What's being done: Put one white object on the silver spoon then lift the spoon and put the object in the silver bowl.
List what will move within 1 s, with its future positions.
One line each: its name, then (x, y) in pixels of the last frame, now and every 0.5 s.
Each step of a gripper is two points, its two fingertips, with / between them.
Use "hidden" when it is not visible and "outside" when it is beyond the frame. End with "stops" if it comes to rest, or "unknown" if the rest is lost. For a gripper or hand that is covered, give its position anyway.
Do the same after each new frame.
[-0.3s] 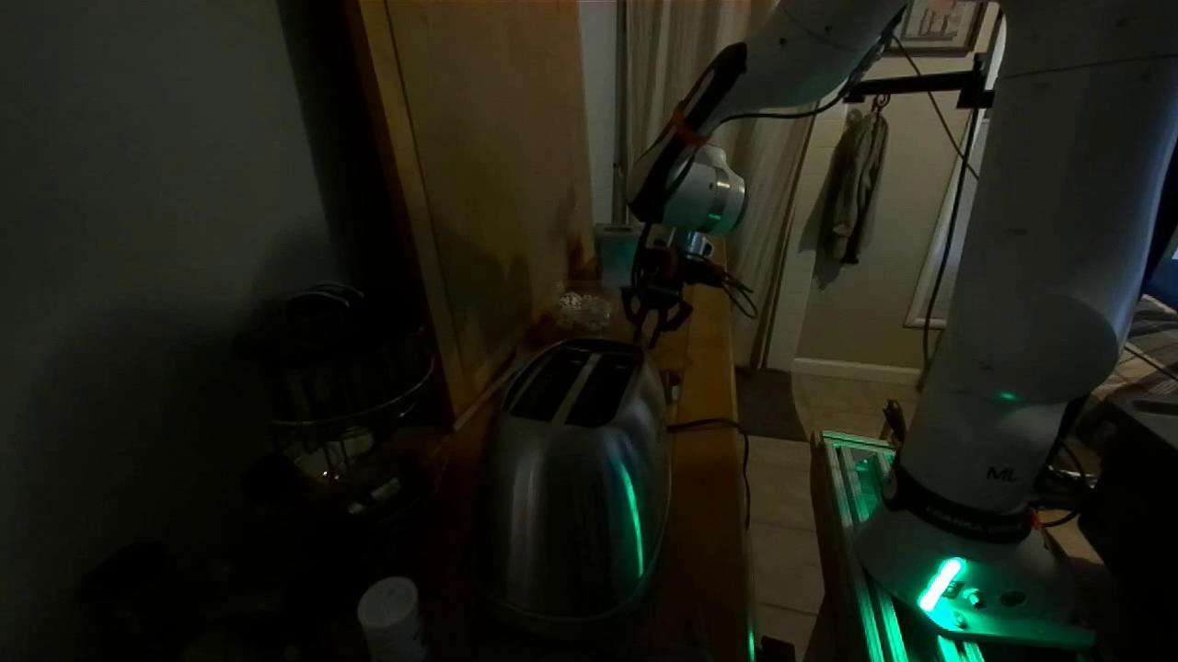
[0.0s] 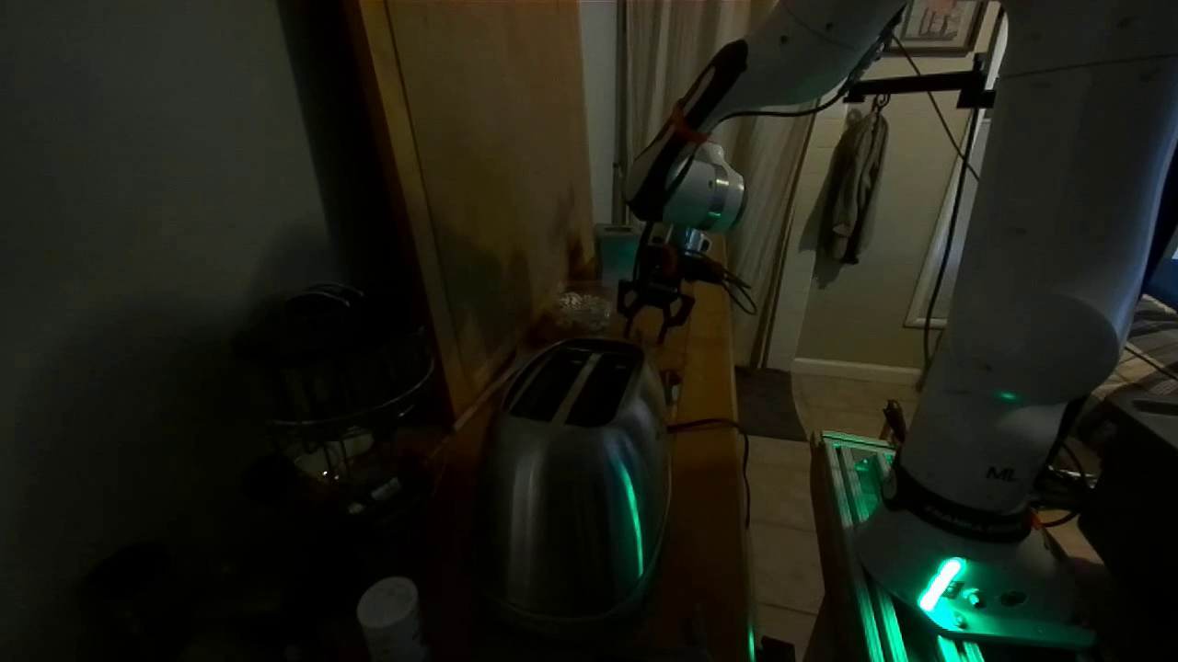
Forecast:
gripper: (658, 341)/(627, 335) (663, 308)/(620, 304) (659, 277)/(617, 277)

